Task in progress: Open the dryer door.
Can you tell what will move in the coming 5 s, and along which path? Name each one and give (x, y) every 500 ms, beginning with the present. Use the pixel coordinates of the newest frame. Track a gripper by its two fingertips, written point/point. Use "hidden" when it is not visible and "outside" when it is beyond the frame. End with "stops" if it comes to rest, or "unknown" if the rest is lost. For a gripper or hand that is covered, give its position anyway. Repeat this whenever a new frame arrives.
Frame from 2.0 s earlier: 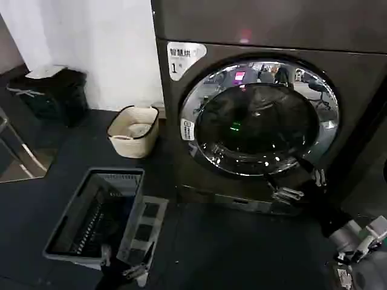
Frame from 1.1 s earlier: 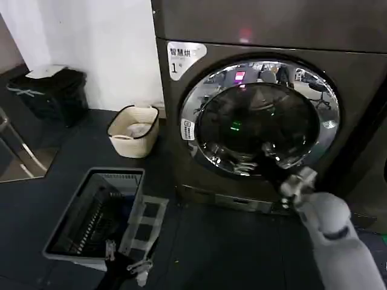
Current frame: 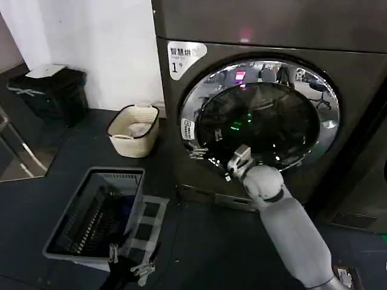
round chrome-rimmed dryer door: (259, 118) (259, 118) (258, 124) (260, 139) (265, 154) (273, 163) (282, 171) (291, 180) (307, 188) (347, 193) (374, 194)
robot's left gripper: (138, 237)/(161, 248) (141, 238)/(163, 249) (134, 227)/(155, 236) (131, 199)/(149, 205) (140, 173)/(155, 180) (165, 157)/(178, 167) (203, 153)/(215, 165) (240, 164)/(251, 181) (268, 182)/(280, 203) (302, 192)/(316, 217) (340, 194)/(359, 220)
robot's right gripper: (185, 142)/(201, 130) (178, 143)/(194, 131) (179, 165)/(191, 147) (187, 204)/(193, 179) (206, 241)/(207, 206) (229, 261)/(228, 221) (293, 233)/(299, 201) outside outside outside outside

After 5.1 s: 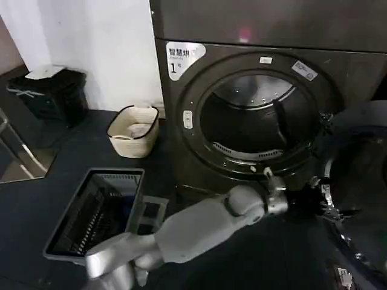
round chrome-rimmed dryer door: (378, 193) (383, 181) (383, 173) stops
robot's left gripper: (348, 193)/(367, 219) (330, 186)/(348, 208) (333, 186)/(351, 209) (353, 182)/(374, 208) (350, 176)/(371, 204) (290, 174)/(305, 199) (232, 178)/(242, 202) (170, 199)/(176, 222) (120, 212)/(123, 234) (105, 221)/(106, 244) (104, 224)/(103, 247)

